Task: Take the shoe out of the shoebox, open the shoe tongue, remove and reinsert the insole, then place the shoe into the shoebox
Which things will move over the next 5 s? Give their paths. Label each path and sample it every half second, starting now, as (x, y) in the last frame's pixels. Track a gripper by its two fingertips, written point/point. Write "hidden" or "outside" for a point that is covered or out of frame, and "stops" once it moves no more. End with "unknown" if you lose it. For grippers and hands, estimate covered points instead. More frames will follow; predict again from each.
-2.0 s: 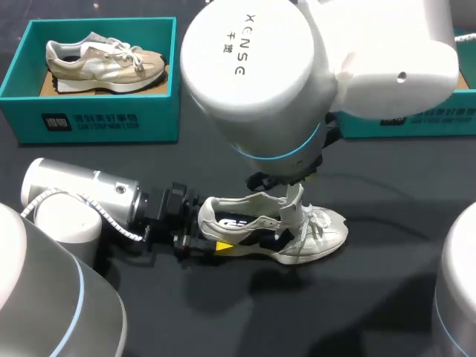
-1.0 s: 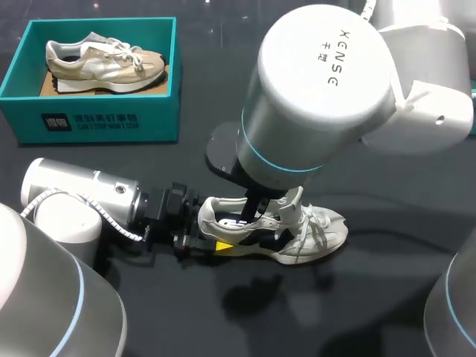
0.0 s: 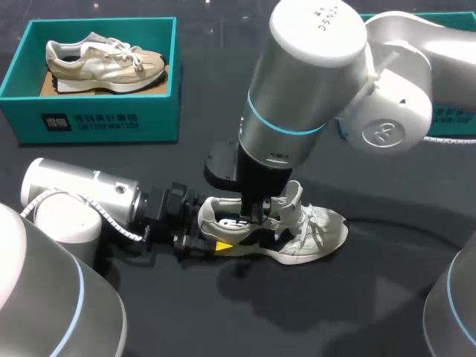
robot's right gripper: (244, 218)/(244, 218) (234, 216)/(234, 216) (232, 220)/(232, 220) (234, 219)/(234, 219) (241, 219)/(241, 219) (250, 217)/(250, 217) (263, 222)/(265, 215) (265, 230)/(268, 213) (263, 242)/(265, 225) (264, 243)/(266, 234) (260, 242)/(260, 241)

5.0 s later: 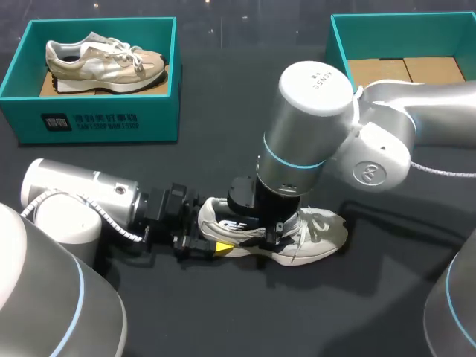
robot's right gripper: (260, 242)/(260, 241) (254, 227)/(254, 227) (251, 226)/(251, 225) (256, 224)/(256, 222) (261, 231)/(265, 217) (262, 237)/(266, 219) (262, 246)/(265, 231) (263, 245)/(264, 237) (262, 245)/(263, 237) (256, 242)/(256, 242) (248, 229)/(248, 229)

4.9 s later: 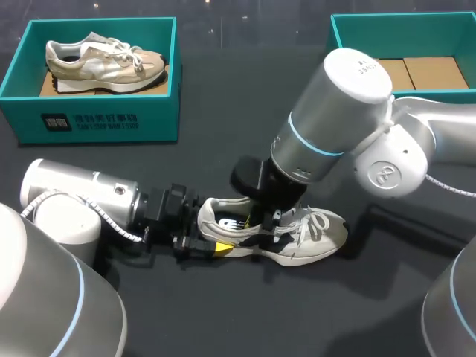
robot's right gripper: (248, 230)/(248, 230) (253, 220)/(253, 220) (246, 226)/(246, 226) (248, 224)/(248, 224) (254, 222)/(254, 222) (258, 228)/(262, 216) (258, 235)/(263, 219) (259, 244)/(263, 230) (258, 243)/(260, 235) (260, 239)/(261, 235) (260, 228)/(260, 226)

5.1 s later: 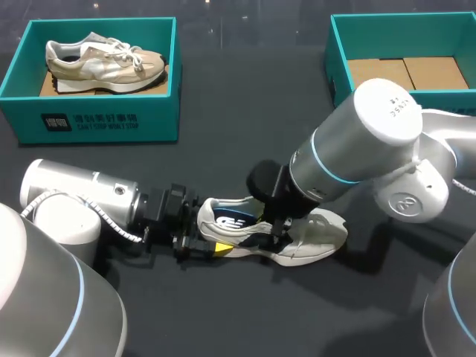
robot's right gripper: (259, 225)/(260, 224) (259, 220)/(260, 219) (265, 215)/(265, 214) (269, 213)/(270, 212) (271, 211)/(271, 210) (266, 211)/(266, 210) (253, 211)/(253, 210) (255, 217)/(255, 203) (260, 215)/(260, 198) (260, 214)/(259, 197) (260, 219)/(256, 185)

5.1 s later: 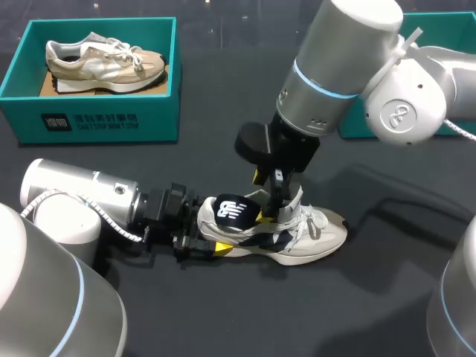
black insole: (270, 224) (270, 224) (270, 224) (270, 223) (269, 223) (259, 221) (244, 219) stops
robot's right gripper: (260, 222)/(256, 188) (247, 206)/(245, 189) (243, 210)/(242, 201) (242, 212)/(242, 211) (250, 209)/(249, 208) (230, 212)/(229, 210) (216, 211)/(215, 210) (216, 205)/(213, 203) (231, 203)/(227, 200) (232, 209)/(226, 206) (231, 210)/(224, 208)

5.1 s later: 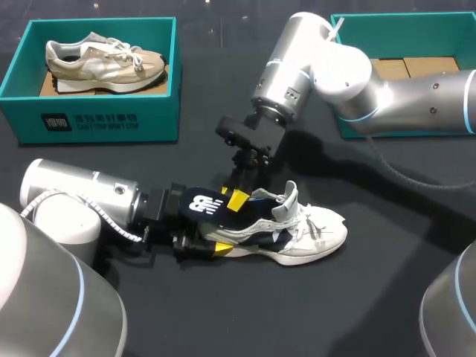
black insole: (245, 216) (245, 216) (236, 207) (226, 198) (228, 169) (234, 135) (246, 114) (267, 113) (290, 115) (314, 129) (324, 140)
robot's right gripper: (231, 211)/(224, 209) (225, 215)/(223, 215) (216, 209)/(215, 208) (206, 199)/(205, 198) (202, 157)/(201, 157) (206, 137)/(204, 137) (231, 107)/(229, 106) (268, 94)/(266, 93) (279, 92)/(278, 91) (304, 109)/(303, 108) (322, 127)/(321, 125)

